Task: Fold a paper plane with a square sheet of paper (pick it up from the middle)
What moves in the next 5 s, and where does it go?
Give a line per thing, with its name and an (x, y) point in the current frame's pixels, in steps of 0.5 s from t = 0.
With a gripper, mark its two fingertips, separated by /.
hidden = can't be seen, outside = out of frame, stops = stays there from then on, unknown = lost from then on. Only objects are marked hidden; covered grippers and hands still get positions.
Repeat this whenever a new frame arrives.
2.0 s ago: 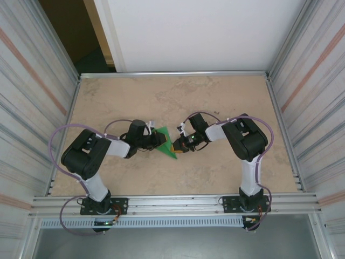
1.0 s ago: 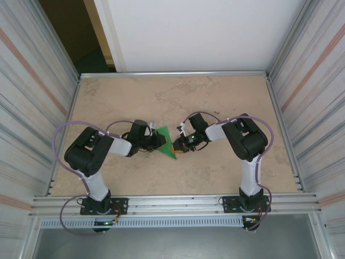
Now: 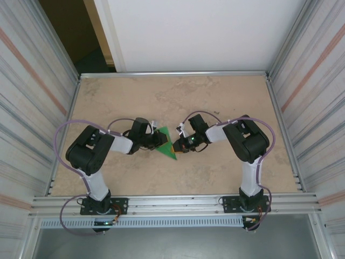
robot's right gripper: (172, 151)/(172, 151) (172, 151)/(172, 151) (171, 151)/(172, 151) (172, 151)/(172, 151) (172, 151)/(172, 151) (172, 151)/(172, 151) (172, 151)/(172, 151) (172, 151)/(172, 151) (172, 150)/(175, 150) (177, 146)/(179, 147) (173, 151)/(177, 151)

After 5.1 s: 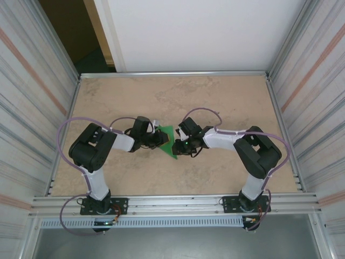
robot's right gripper: (174, 152)/(177, 152) (174, 153)/(176, 153) (172, 153)/(176, 153) (174, 153)/(176, 153) (174, 153)/(176, 153) (174, 151)/(177, 151) (173, 151)/(175, 151) (172, 151)/(175, 151) (171, 147)/(172, 147) (170, 151)/(170, 151) (171, 151)/(171, 151)

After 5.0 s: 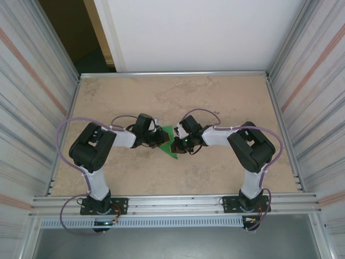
robot's left gripper: (169, 141)/(170, 140) (169, 141)/(170, 140) (169, 141)/(170, 140) (169, 141)/(170, 140) (169, 141)/(170, 141) (169, 142)/(170, 141) (169, 142)/(170, 141) (169, 142)/(171, 141) (169, 142)/(171, 141) (167, 138)/(169, 137) (168, 132)/(169, 131)
robot's right gripper: (171, 151)/(171, 151) (171, 152)/(171, 152) (172, 154)/(173, 154) (173, 155)/(173, 155) (174, 156)/(174, 156) (176, 159)/(177, 159) (178, 151)/(182, 152) (172, 149)/(175, 150) stops

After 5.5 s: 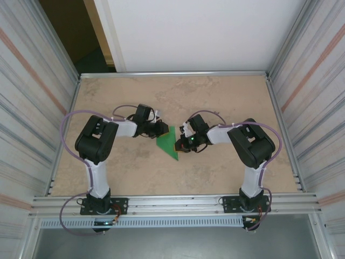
robot's left gripper: (168, 132)/(170, 131) (168, 132)/(170, 131) (168, 132)/(169, 131) (168, 132)/(170, 130) (175, 131)/(175, 130) (175, 142)/(176, 142) (160, 126)/(161, 126) (158, 121)/(160, 121) (171, 139)/(171, 138) stops
robot's right gripper: (175, 150)/(175, 150) (179, 144)/(183, 145) (174, 148)/(174, 148) (177, 149)/(177, 149) (177, 149)/(177, 149) (177, 149)/(177, 149) (178, 150)/(178, 150) (178, 150)/(178, 150) (179, 150)/(179, 150) (173, 144)/(173, 144) (178, 150)/(178, 150)

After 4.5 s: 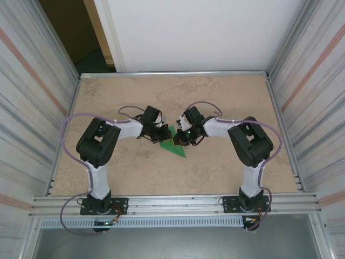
green folded paper: (171, 141) (171, 141) (171, 141) (169, 140) (170, 140) (169, 140) (172, 116) (168, 110) (172, 106) (169, 108) (156, 113)
robot's left gripper: (171, 138)/(171, 138) (171, 139)/(171, 138) (170, 139)/(171, 139) (167, 129)/(174, 126) (151, 141)/(159, 135) (152, 138)/(159, 132) (161, 125)/(168, 120) (172, 118)/(174, 117) (174, 116)/(174, 116) (172, 118)/(173, 118) (160, 120)/(161, 121)
robot's right gripper: (173, 144)/(173, 144) (178, 150)/(178, 150) (186, 159)/(186, 159) (184, 140)/(187, 141) (172, 133)/(175, 134) (170, 133)/(170, 133) (173, 111)/(173, 111) (173, 102)/(173, 102) (175, 100)/(175, 100) (187, 97)/(191, 101) (203, 110)/(212, 113)

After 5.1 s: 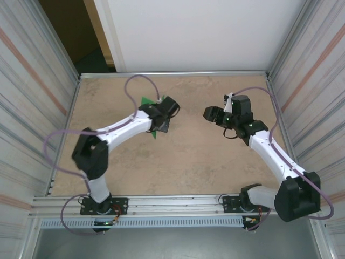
green folded paper: (153, 114) (154, 122) (159, 126) (163, 128) (163, 128) (162, 127) (167, 130) (172, 134) (178, 138) stops
robot's left gripper: (157, 124)/(158, 124) (153, 132)/(153, 132) (161, 135)/(164, 137) (177, 141)/(185, 143) (158, 133)/(169, 130) (157, 134)/(166, 130) (171, 142)/(177, 138) (175, 144)/(178, 142) (172, 142)/(175, 141) stops
robot's right gripper: (205, 112)/(214, 116) (213, 116)/(222, 120) (213, 117)/(221, 122) (212, 118)/(221, 123) (205, 121)/(214, 127) (195, 129)/(204, 133) (187, 131)/(193, 136) (183, 136)/(186, 139) (182, 137)/(187, 140) (187, 138)/(193, 143) (184, 143)/(189, 147)

